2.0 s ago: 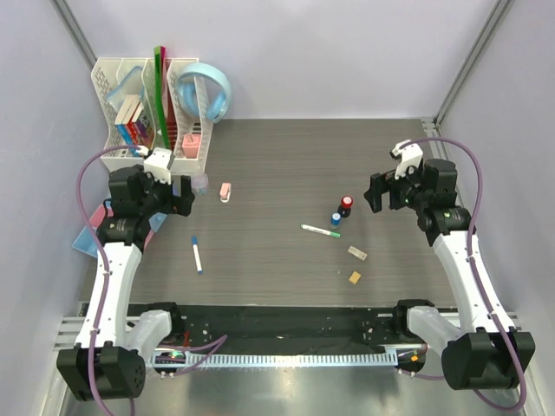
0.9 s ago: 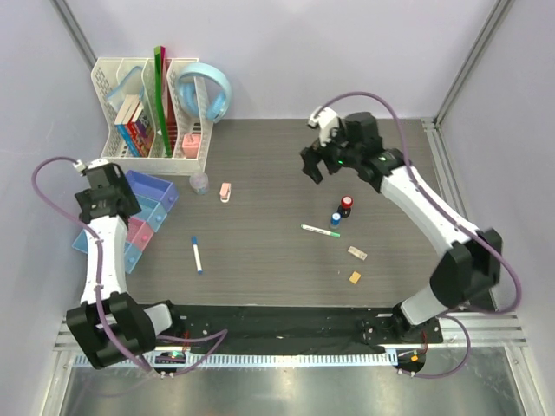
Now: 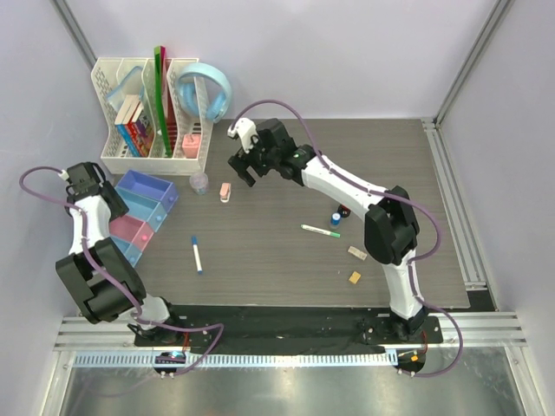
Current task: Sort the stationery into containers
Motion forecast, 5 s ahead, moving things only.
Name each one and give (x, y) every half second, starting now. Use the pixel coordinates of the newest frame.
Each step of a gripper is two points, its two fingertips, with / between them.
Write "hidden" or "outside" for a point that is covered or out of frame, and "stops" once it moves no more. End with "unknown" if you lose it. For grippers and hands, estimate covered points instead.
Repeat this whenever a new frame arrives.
blue, pink and purple compartment tray: (127, 221) (127, 221) (127, 221) (137, 218) (148, 214) (158, 217) (159, 220) (147, 218) stops
robot's left gripper: (99, 227)/(119, 215) (103, 235)/(123, 225) (110, 234)/(129, 225) (121, 230)/(141, 224) (130, 232)/(147, 229) (138, 230)/(149, 229) (129, 232)/(134, 231) (117, 232)/(122, 232) stops
robot's right gripper: (239, 176)/(256, 154) (216, 170)/(233, 152) (198, 191)/(212, 167) (220, 196)/(235, 174) (216, 177)/(233, 156) (219, 172)/(237, 153) (218, 172)/(235, 154) (211, 177)/(227, 158) (203, 190)/(217, 169) (200, 189)/(213, 170) (202, 184)/(211, 171)

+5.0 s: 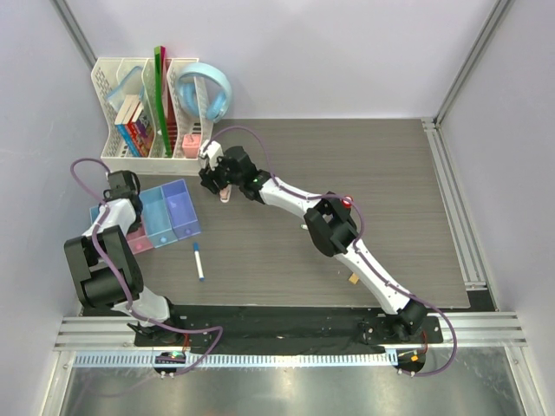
blue, pink and purple compartment tray: (146, 218) (148, 211) (159, 200) (170, 196) (175, 198) (177, 202) (178, 205) (178, 205) (178, 205) (177, 206) (167, 205)
robot's left gripper: (117, 233)/(123, 232) (118, 226)/(123, 226) (131, 207)/(137, 207) (144, 201)/(149, 201) (149, 203)/(154, 204) (149, 208)/(155, 209) (150, 212)/(155, 213) (150, 213)/(155, 214) (150, 213)/(155, 214) (149, 213)/(154, 214) (138, 215)/(143, 215)
robot's right gripper: (202, 184)/(211, 171) (204, 184)/(213, 170) (205, 166)/(215, 151) (198, 173)/(207, 157) (191, 174)/(200, 158) (199, 182)/(208, 167) (198, 174)/(207, 160) (198, 177)/(207, 163) (198, 177)/(208, 162) (199, 176)/(212, 158) (226, 160)/(242, 149)

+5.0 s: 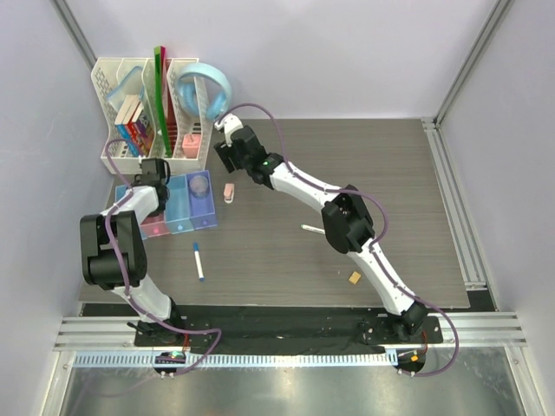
robot's right gripper: (226, 160)/(242, 149) (225, 182)/(241, 174) (217, 193)/(233, 185) (225, 199)/(237, 192) (229, 196)/(239, 190) (227, 188)/(233, 185) (227, 188)/(234, 183) (230, 191)/(235, 188) (230, 187)/(235, 184) (219, 175)/(225, 171) (201, 184)/(206, 180)

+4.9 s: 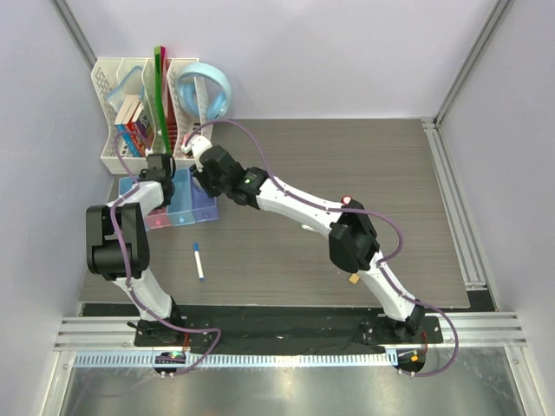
blue, pink and purple compartment tray: (169, 199) (170, 199) (171, 200) (172, 200) (174, 199) (191, 194) (211, 189) (231, 185) (256, 182) (275, 180) (277, 181)
small clear round jar: hidden hidden hidden hidden (207, 179) (225, 178) (246, 176) (264, 171) (290, 169) (309, 171) (312, 173)
pink mini stapler: hidden hidden hidden hidden (213, 202) (229, 202) (247, 200) (267, 195) (292, 193) (309, 194) (311, 196)
robot's left gripper: (142, 206)/(147, 207) (142, 206)/(147, 207) (144, 207)/(149, 207) (145, 207)/(150, 208) (146, 207)/(151, 208) (165, 197)/(170, 198) (186, 191)/(191, 193) (201, 189)/(206, 191) (231, 183)/(235, 185) (251, 181)/(254, 182) (251, 181)/(255, 182)
robot's right gripper: (204, 184)/(209, 180) (204, 195)/(208, 190) (204, 199)/(208, 195) (203, 200)/(209, 193) (208, 193)/(215, 186) (264, 142)/(273, 135) (317, 166)/(326, 161) (322, 163)/(332, 158) (327, 166)/(337, 162) (338, 182)/(349, 178) (342, 195)/(352, 191)

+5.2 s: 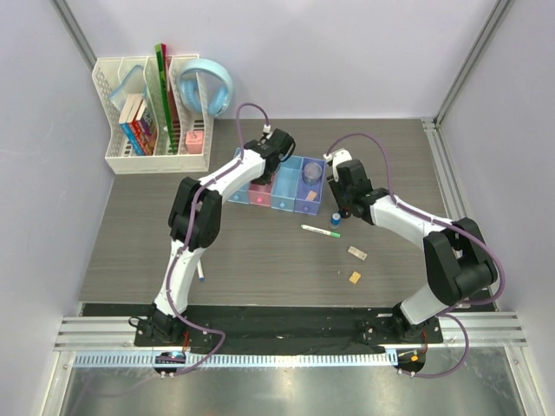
black bottle with red cap: (345, 206) (345, 206) hidden hidden hidden (343, 192) (333, 179) (314, 153) (303, 151) (295, 162) (291, 169)
robot's left gripper: (252, 181)/(255, 182) (256, 182)/(259, 184) (253, 191)/(265, 196) (247, 183)/(262, 187) (217, 161)/(234, 164) (209, 162)/(225, 165) (192, 165)/(207, 168) (197, 171)/(211, 175) (198, 179)/(211, 183) (203, 188)/(217, 192) (205, 191)/(218, 194)
robot's right gripper: (342, 196)/(352, 192) (343, 200)/(358, 193) (343, 207)/(358, 200) (344, 209)/(356, 204) (346, 208)/(355, 203) (348, 202)/(358, 198) (340, 169)/(351, 165) (316, 147)/(326, 143) (287, 150)/(295, 145) (284, 161)/(293, 155) (292, 171)/(301, 165)

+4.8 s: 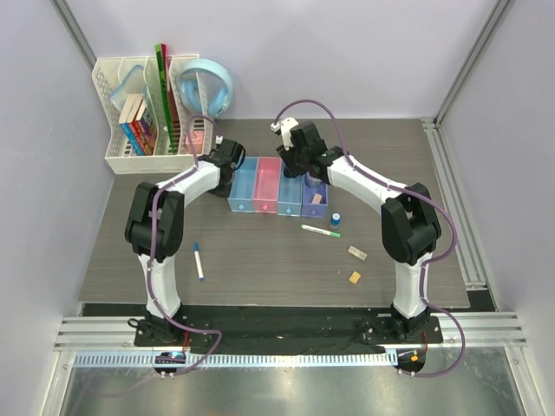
robot's left gripper: (204, 191)/(217, 194) (205, 191)/(219, 194) (204, 189)/(218, 192) (200, 188)/(219, 192) (192, 186)/(219, 192) (187, 183)/(216, 190) (186, 184)/(215, 192) (186, 187)/(215, 194) (186, 191)/(214, 198) (189, 193)/(216, 202) (190, 194)/(217, 203)
robot's right gripper: (290, 168)/(298, 162) (291, 171)/(299, 165) (289, 176)/(299, 168) (292, 166)/(305, 157) (327, 213)/(342, 196) (330, 229)/(341, 214) (335, 227)/(342, 218) (330, 224)/(335, 218) (328, 207)/(333, 201) (303, 172)/(308, 166) (286, 189)/(291, 183)

